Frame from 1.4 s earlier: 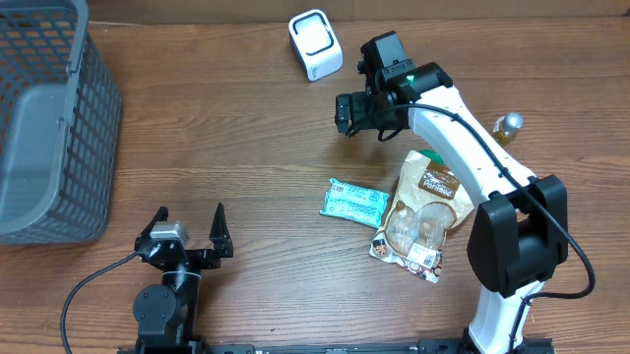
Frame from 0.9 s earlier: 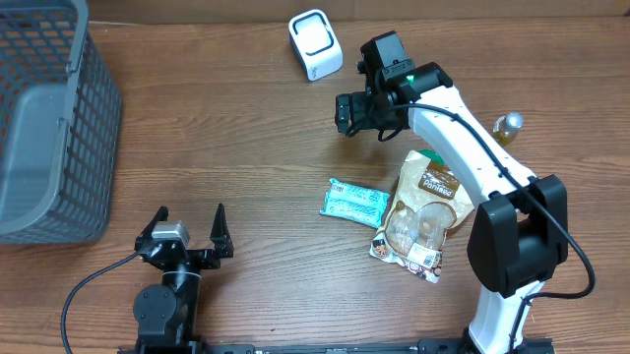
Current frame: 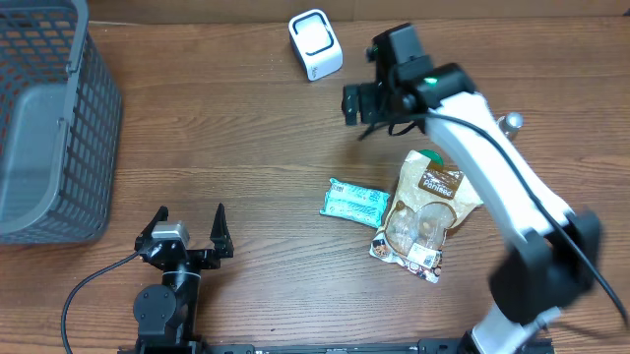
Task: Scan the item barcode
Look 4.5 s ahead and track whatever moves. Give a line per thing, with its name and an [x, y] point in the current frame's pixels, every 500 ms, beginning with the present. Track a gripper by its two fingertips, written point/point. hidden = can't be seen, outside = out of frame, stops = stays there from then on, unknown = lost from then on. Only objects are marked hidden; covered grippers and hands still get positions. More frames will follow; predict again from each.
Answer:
robot's right gripper: [348, 104]/[395, 101] [439, 90]/[505, 85] [484, 210]/[544, 214] [480, 207]/[536, 210] [482, 189]/[538, 182] [449, 197]/[496, 196] [450, 198]/[502, 195] stops

